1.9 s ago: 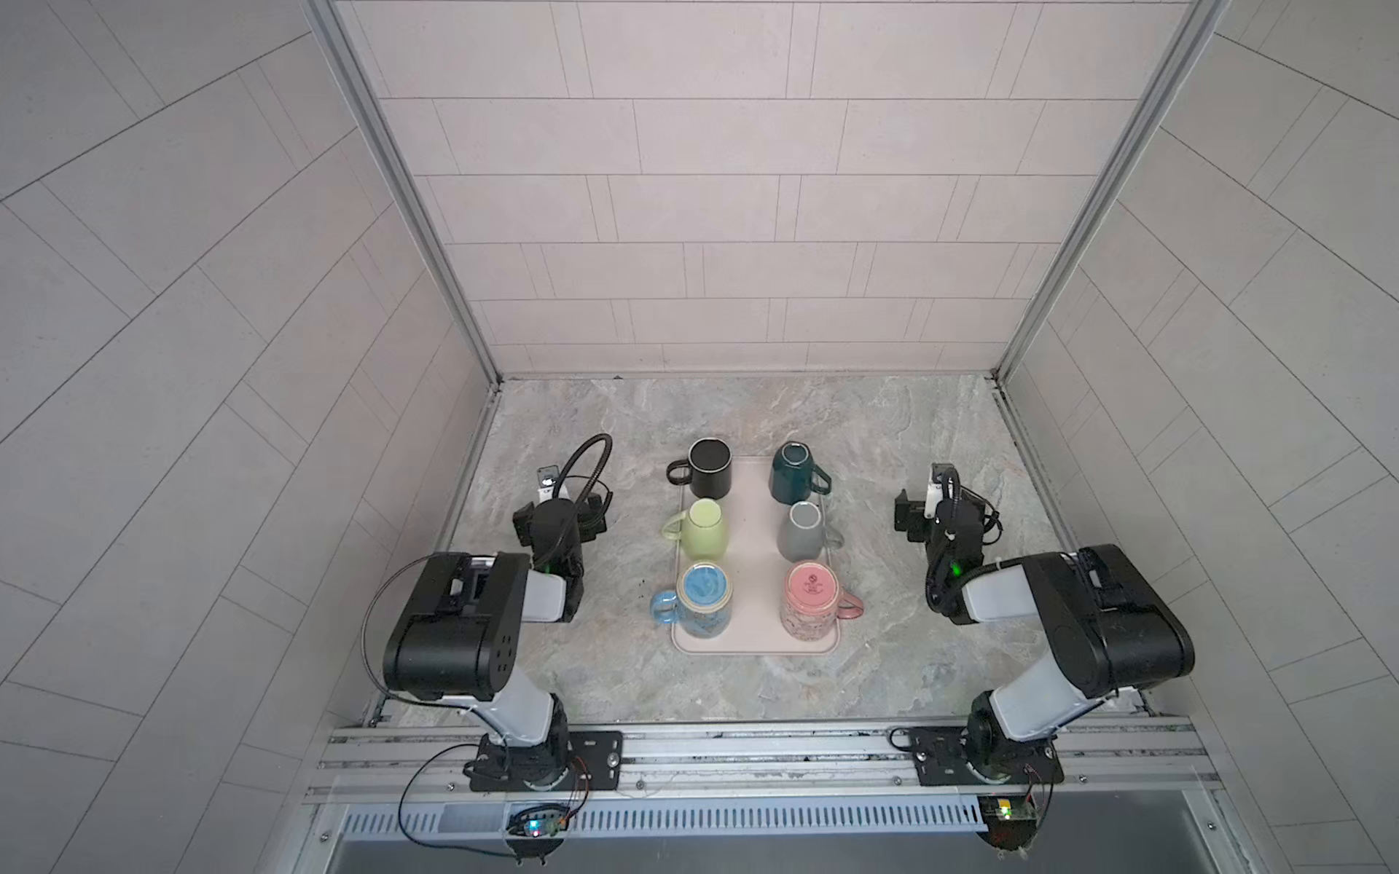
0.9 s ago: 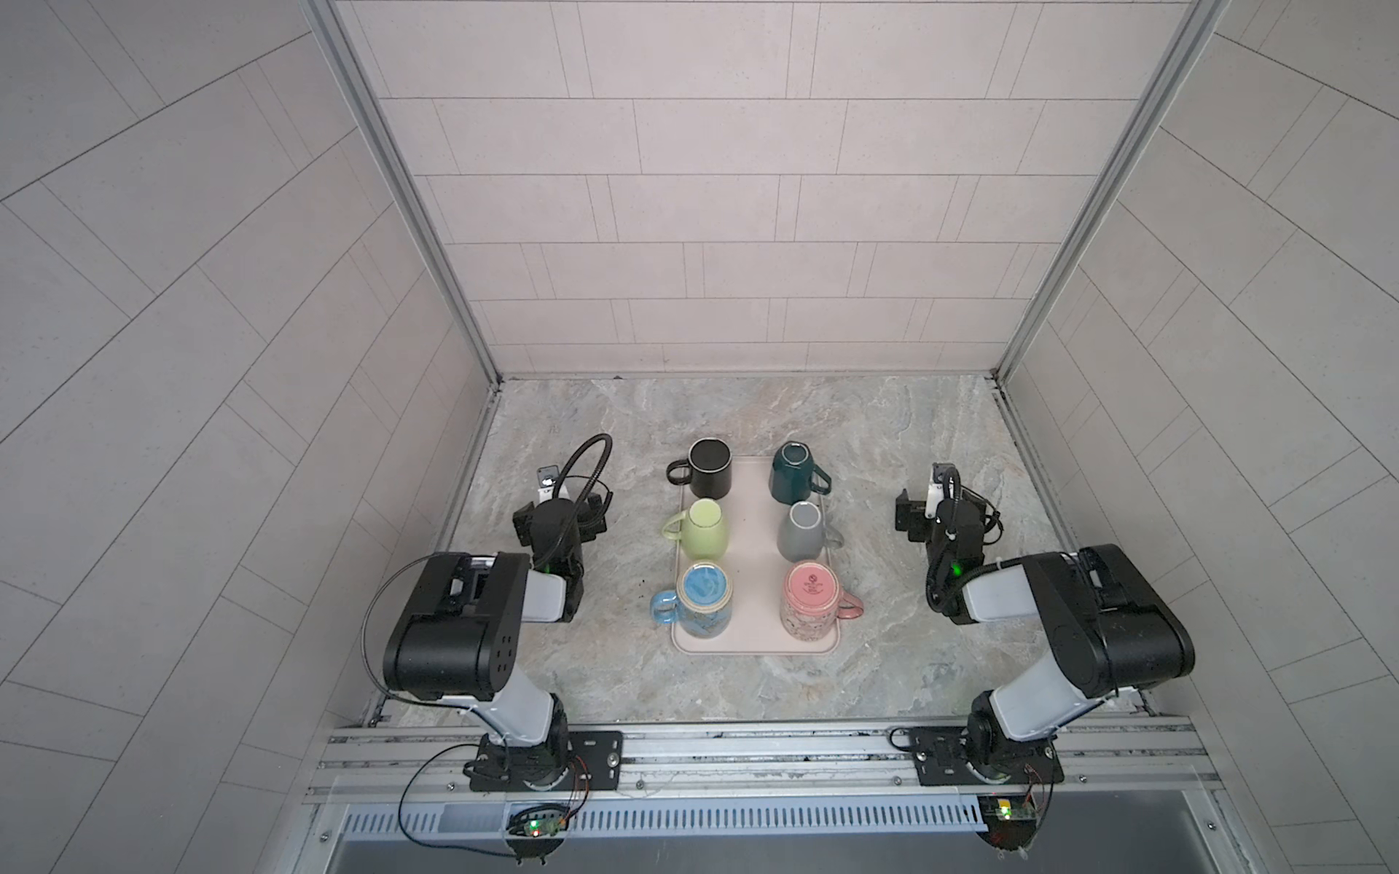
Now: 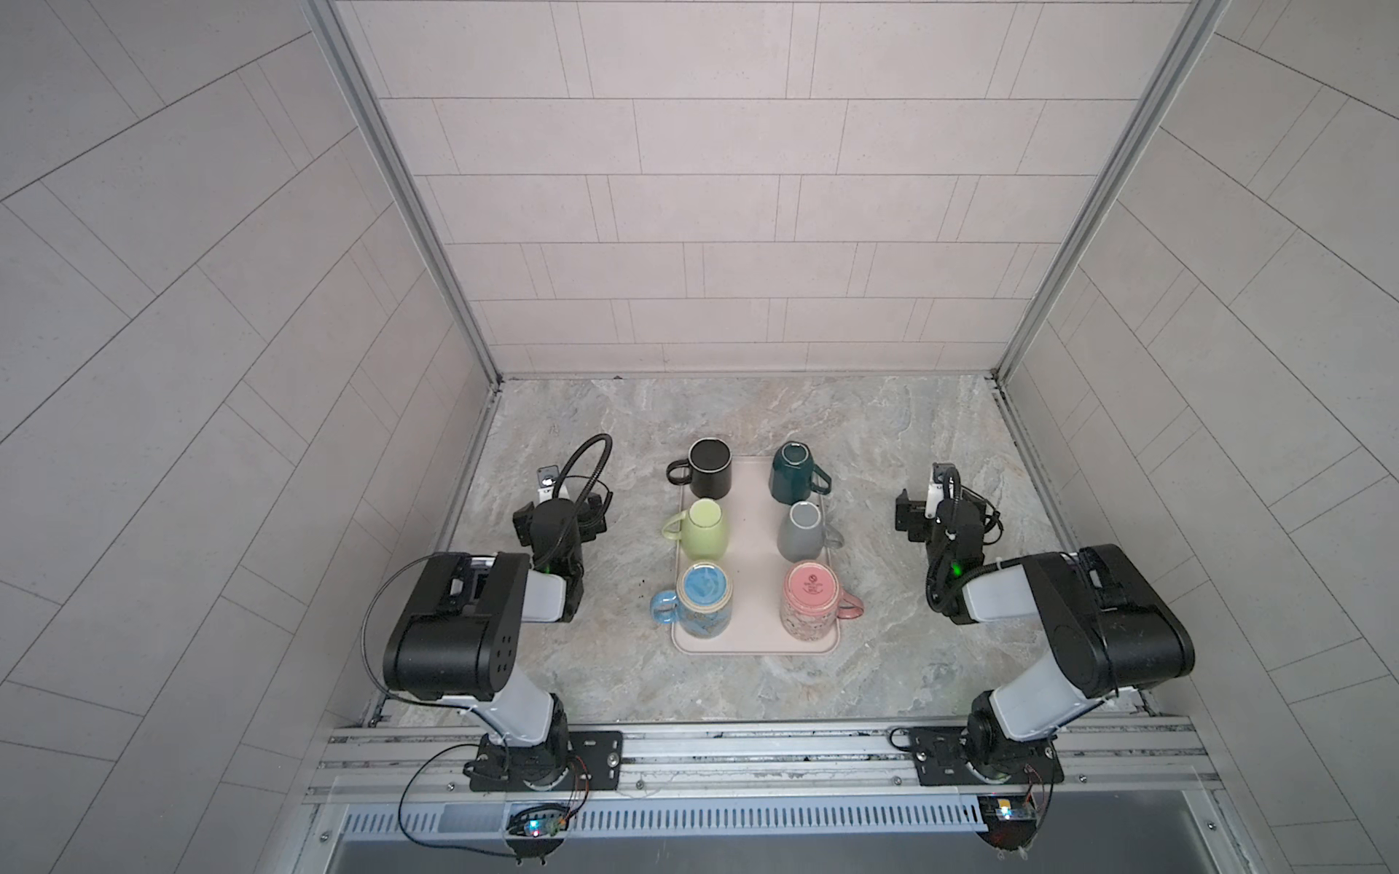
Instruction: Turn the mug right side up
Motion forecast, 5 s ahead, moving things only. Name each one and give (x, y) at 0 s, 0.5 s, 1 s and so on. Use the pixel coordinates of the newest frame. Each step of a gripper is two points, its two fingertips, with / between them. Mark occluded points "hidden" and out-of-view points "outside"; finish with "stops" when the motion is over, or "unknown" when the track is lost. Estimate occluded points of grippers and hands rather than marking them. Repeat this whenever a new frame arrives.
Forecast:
left gripper: (549, 507)/(595, 503) (549, 507)/(595, 503) (549, 507)/(595, 503) (549, 507)/(595, 503) (549, 507)/(595, 503) (549, 507)/(595, 503) (549, 507)/(595, 503) (566, 485)/(601, 490) (595, 450)/(610, 469) (615, 433)/(618, 461) (622, 445)/(623, 471)
right gripper: (905, 494)/(953, 498) (905, 494)/(953, 498) (905, 494)/(953, 498) (905, 494)/(953, 498) (905, 494)/(953, 498) (905, 494)/(953, 498) (905, 494)/(953, 498) (892, 482)/(929, 489) (872, 462)/(888, 474) (850, 450)/(856, 470) (828, 450)/(839, 482)

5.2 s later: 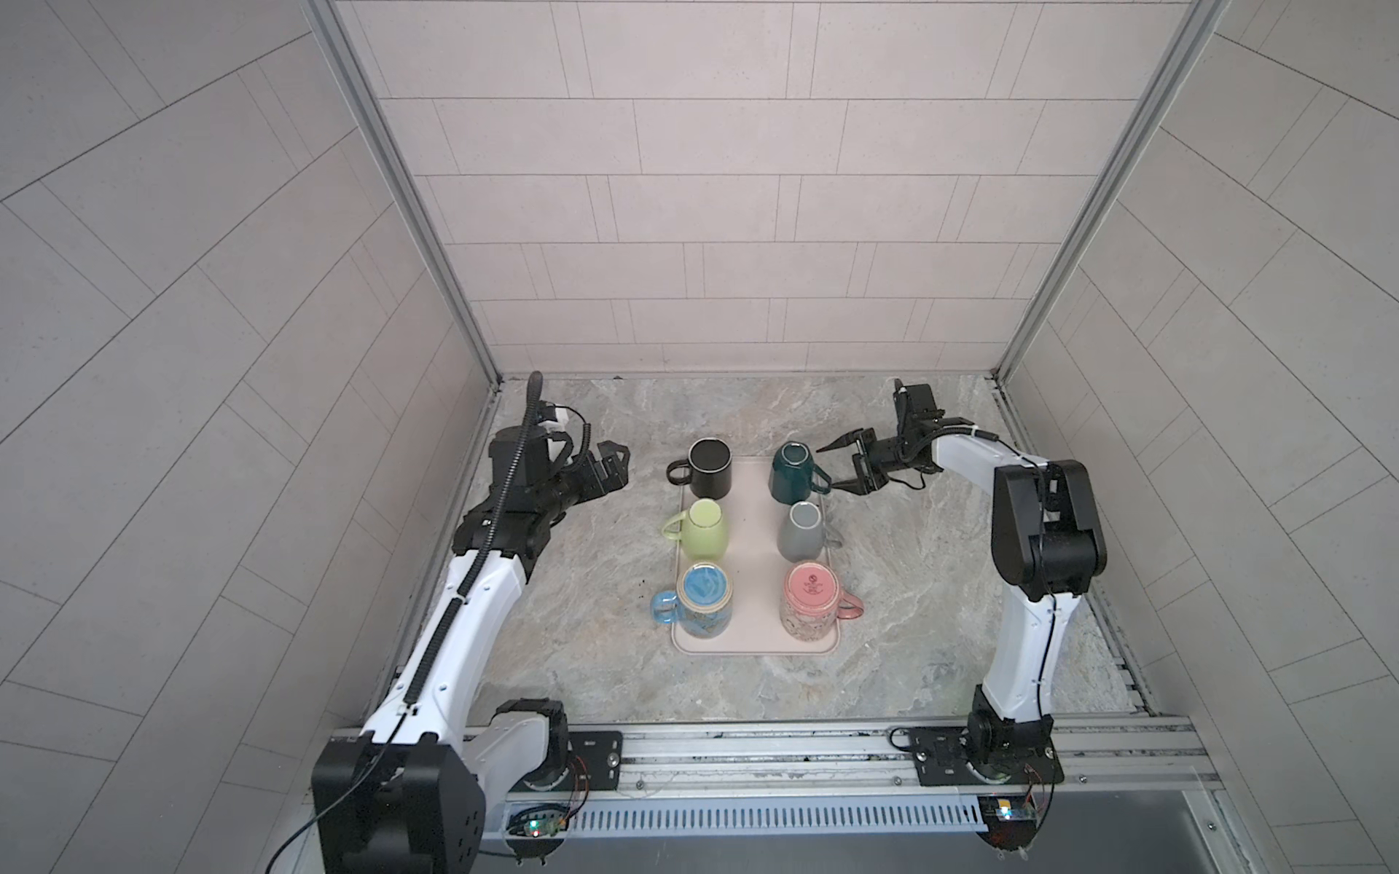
dark green mug: (796, 472) (791, 470) (788, 470) (788, 474) (793, 482) (799, 471) (804, 438) (801, 428) (799, 430) (778, 430) (755, 430)
left gripper: (625, 450)/(625, 476) (627, 452)/(625, 479) (627, 453)/(625, 479) (627, 454)/(625, 481) (627, 454)/(625, 481) (627, 454)/(625, 481) (627, 452)/(626, 478) (640, 397)/(635, 423) (695, 383)/(682, 409) (730, 397)/(719, 421) (742, 407)/(736, 428)
right gripper: (818, 450)/(831, 487) (809, 448)/(813, 483) (808, 455)/(810, 483) (807, 458)/(810, 476) (803, 454)/(810, 465) (798, 439)/(807, 451) (797, 403)/(806, 415) (775, 397)/(786, 406) (768, 417)/(778, 425) (753, 434)/(762, 442) (735, 444)/(744, 452)

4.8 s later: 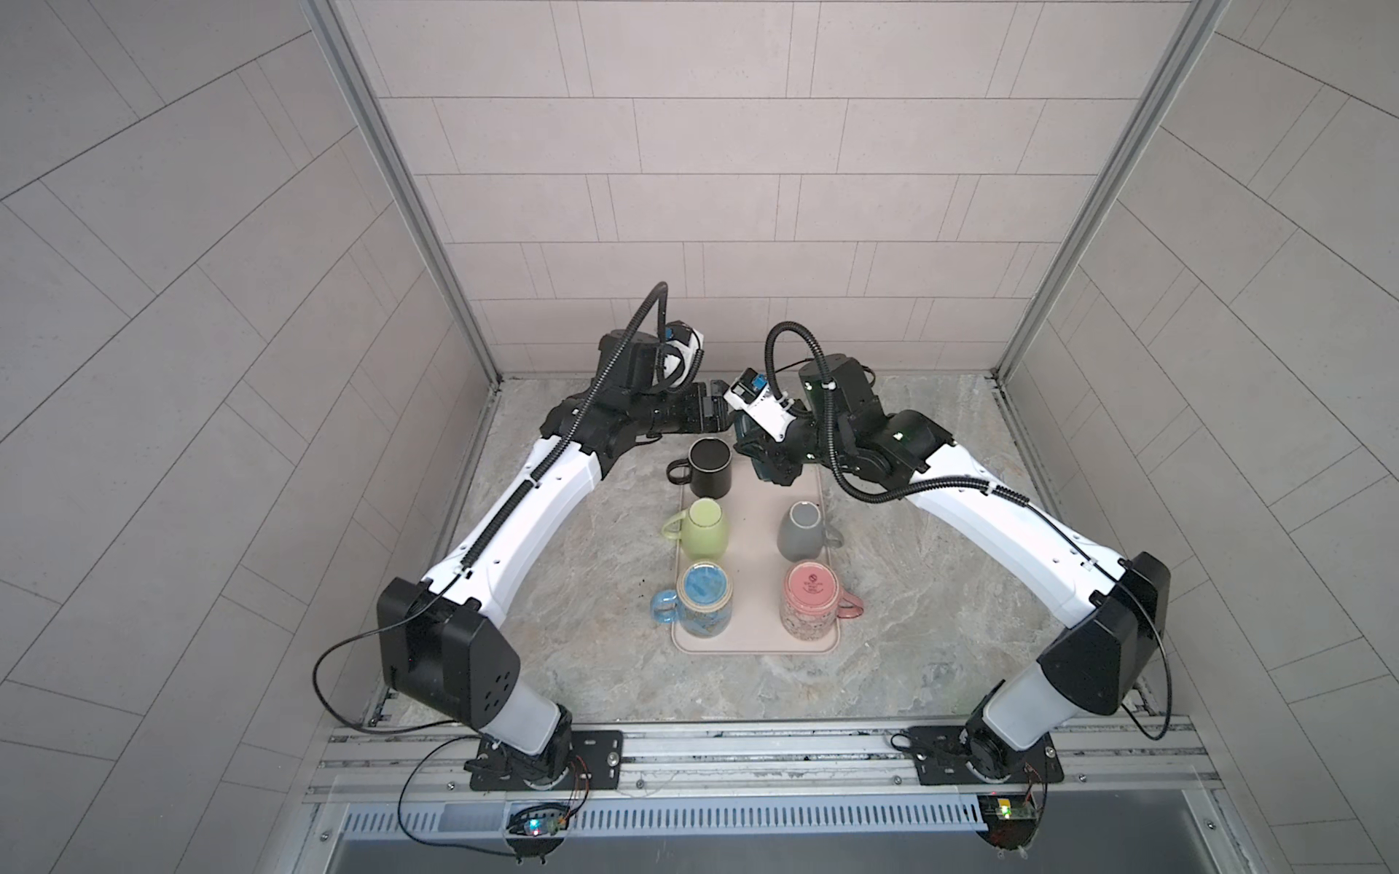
dark green mug: (756, 430) (753, 431) (750, 434) (750, 436) (750, 441) (752, 454) (709, 406) (620, 400) stops
left gripper: (741, 404)/(734, 426) (745, 411)/(738, 433) (749, 418)/(740, 440) (751, 423)/(743, 445) (752, 427)/(745, 447) (750, 434)/(743, 454) (711, 394)/(713, 416) (610, 397)/(631, 401) (603, 400)/(630, 403) stops
right gripper: (737, 444)/(745, 452) (734, 444)/(743, 453) (733, 445)/(741, 454) (732, 446)/(741, 456) (730, 443)/(747, 462) (732, 437)/(756, 465) (761, 439)/(789, 465) (779, 447)/(804, 472) (783, 445)/(806, 470) stops

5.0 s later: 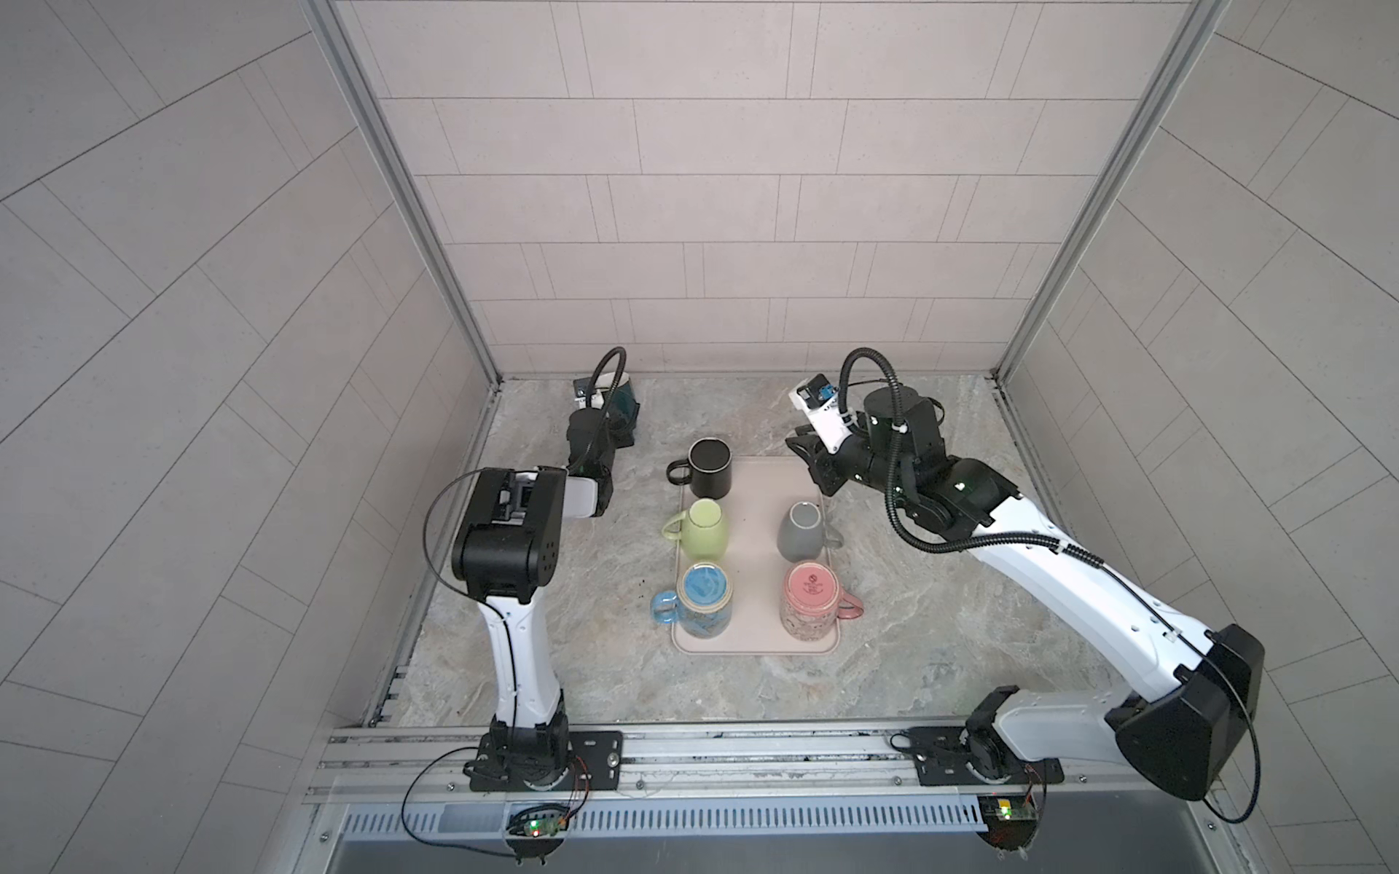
left gripper: (601, 404)/(638, 409) (603, 406)/(640, 411) (603, 409)/(643, 413) (601, 412)/(643, 419) (597, 418)/(641, 426) (584, 430)/(630, 436) (559, 426)/(609, 431) (623, 367)/(624, 394) (666, 434)/(658, 458) (667, 453)/(662, 469) (677, 450)/(673, 468)

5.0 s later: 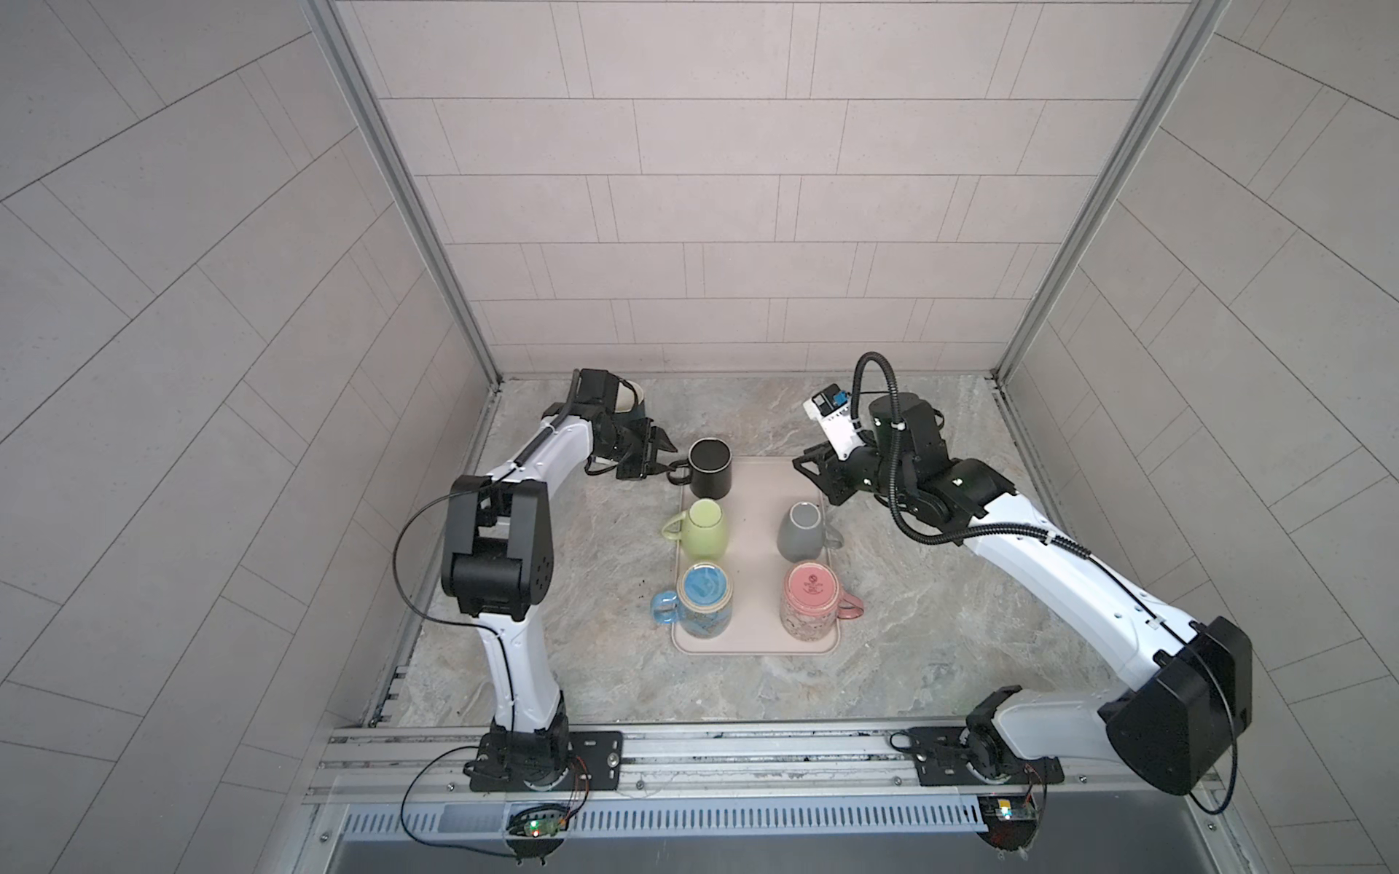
black mug: (706, 468) (706, 468) (706, 468) (706, 468) (707, 469) (710, 476) (720, 457) (731, 434) (742, 422) (738, 415) (733, 403)
left gripper: (678, 450)/(673, 468) (680, 450)/(678, 470) (686, 454)/(684, 474) (691, 464)/(689, 476) (691, 466)/(689, 477) (693, 468)/(691, 477) (702, 446)/(700, 456) (713, 422)/(711, 432) (728, 403)/(725, 414) (726, 393)/(722, 404) (722, 388)/(720, 399)
right gripper: (794, 461)/(811, 481) (794, 457)/(811, 476) (794, 457)/(811, 476) (794, 457)/(811, 476) (794, 459)/(811, 476) (794, 459)/(811, 476) (794, 458)/(812, 476) (795, 457)/(813, 476) (796, 454)/(814, 473) (796, 441)/(813, 461) (790, 418)/(804, 437)

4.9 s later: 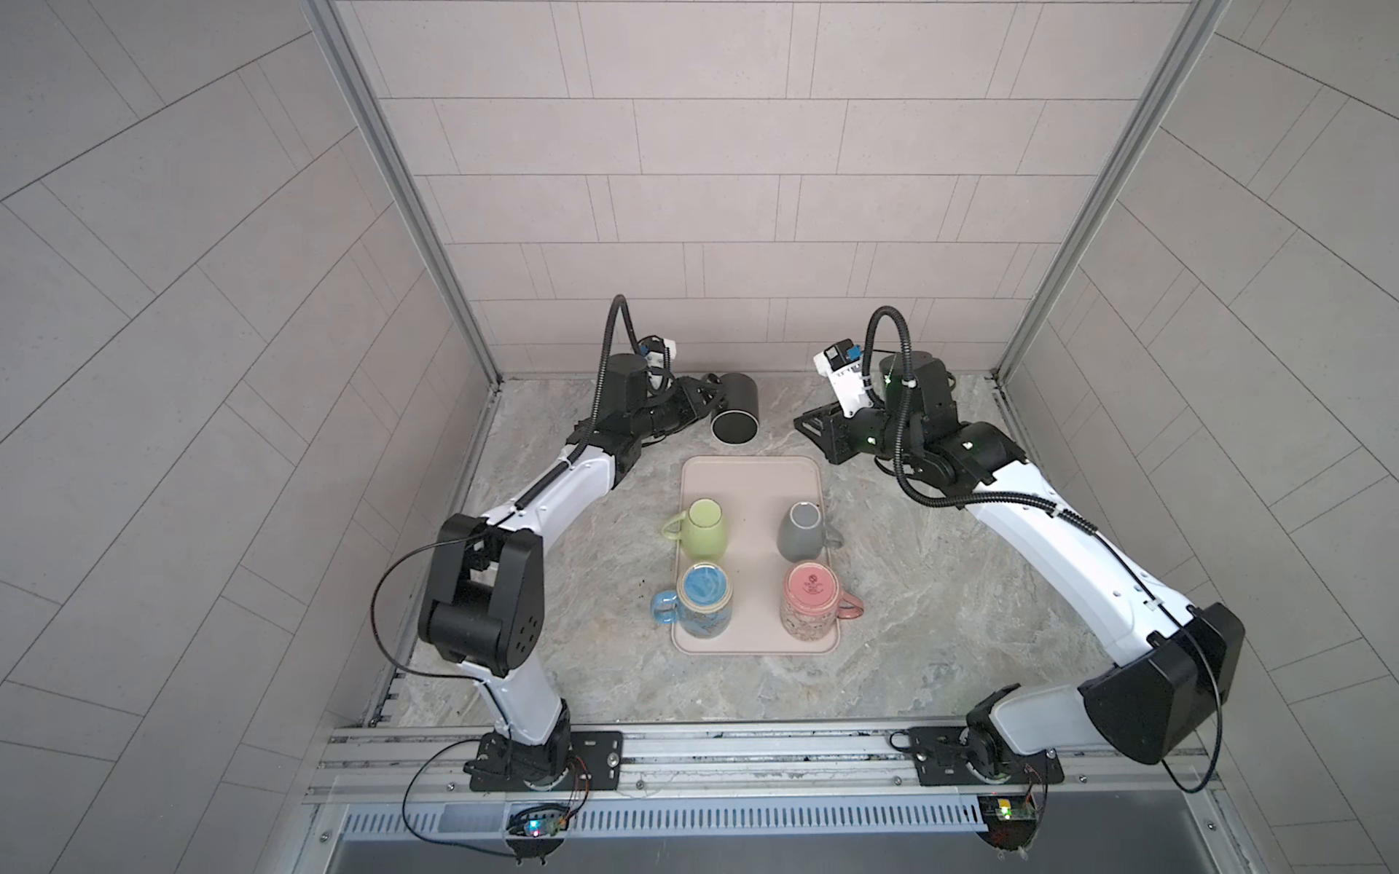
left gripper: (721, 389)/(719, 400) (725, 387)/(726, 400) (728, 395)/(733, 405) (728, 397)/(734, 406) (729, 394)/(735, 403) (734, 400)/(741, 409) stops
right gripper: (794, 420)/(809, 439) (764, 403)/(777, 419) (740, 386)/(751, 403) (725, 382)/(736, 400) stops

